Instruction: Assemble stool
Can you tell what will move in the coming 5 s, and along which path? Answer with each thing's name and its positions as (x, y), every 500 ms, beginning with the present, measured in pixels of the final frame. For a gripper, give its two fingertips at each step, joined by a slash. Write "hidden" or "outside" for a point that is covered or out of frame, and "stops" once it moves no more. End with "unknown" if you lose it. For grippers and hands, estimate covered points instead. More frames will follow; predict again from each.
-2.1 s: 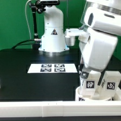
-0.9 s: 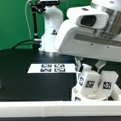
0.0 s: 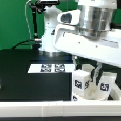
white stool leg: (82, 84) (81, 84) (84, 84) (89, 84) (92, 84) stops
white stool leg: (105, 87) (106, 87) (108, 86) (111, 85) (112, 83) stops
round white stool seat: (90, 95) (90, 95) (93, 95) (96, 95) stops
gripper: (80, 72)/(92, 75) (82, 72)/(92, 76) (87, 74)/(92, 77) (95, 74)/(97, 78) (101, 75)/(98, 78) (102, 69)/(100, 74) (100, 65)/(106, 68) (91, 65)/(112, 66) (87, 66)/(114, 66) (87, 68)/(113, 66) (86, 69)/(107, 67)

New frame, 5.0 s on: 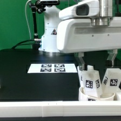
white stool leg: (92, 84) (92, 84) (92, 84) (92, 84) (92, 85) (93, 85) (94, 85) (96, 85) (100, 85) (102, 85) (103, 86)
white stool leg: (111, 82) (111, 82) (111, 82) (111, 82) (112, 83) (112, 83) (112, 83) (112, 82) (109, 80) (108, 79) (107, 79)
white stool leg: (86, 78) (86, 78) (86, 78) (86, 78) (87, 78) (87, 78) (87, 78) (85, 79) (84, 80) stops
gripper: (86, 69)/(107, 67) (89, 72)/(101, 68) (86, 76)/(98, 72) (89, 78)/(98, 75) (89, 77)/(97, 75) (87, 77)/(99, 76) (87, 76)/(101, 77) (91, 76)/(103, 77) (96, 75)/(107, 77) (100, 75)/(106, 78) (105, 75)/(104, 78)

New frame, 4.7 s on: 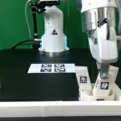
white stool leg: (108, 79) (106, 78) (106, 78) (105, 78) (105, 78) (105, 78) (105, 78) (105, 78) (105, 78) (106, 78) (107, 79)
gripper: (102, 75)/(105, 78) (106, 75)/(104, 78) (108, 69)/(111, 73) (102, 71)/(118, 74) (100, 70)/outside (96, 71)/outside (93, 73)/(118, 70) (98, 75)/(115, 71) (97, 78)/(108, 73) (98, 78)/(105, 75) (97, 77)/(105, 75)

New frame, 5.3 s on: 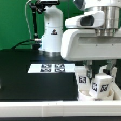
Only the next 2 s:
white stool leg: (101, 87) (98, 88) (95, 88) (94, 88) (92, 88)
white stool leg: (107, 79) (111, 81) (112, 82) (112, 83) (113, 84)
white stool leg: (82, 80) (84, 80) (86, 79) (87, 79) (88, 78)
gripper: (94, 77)/(105, 76) (92, 77)/(106, 77) (90, 76)/(102, 78) (84, 73)/(105, 76) (82, 63)/(106, 66)

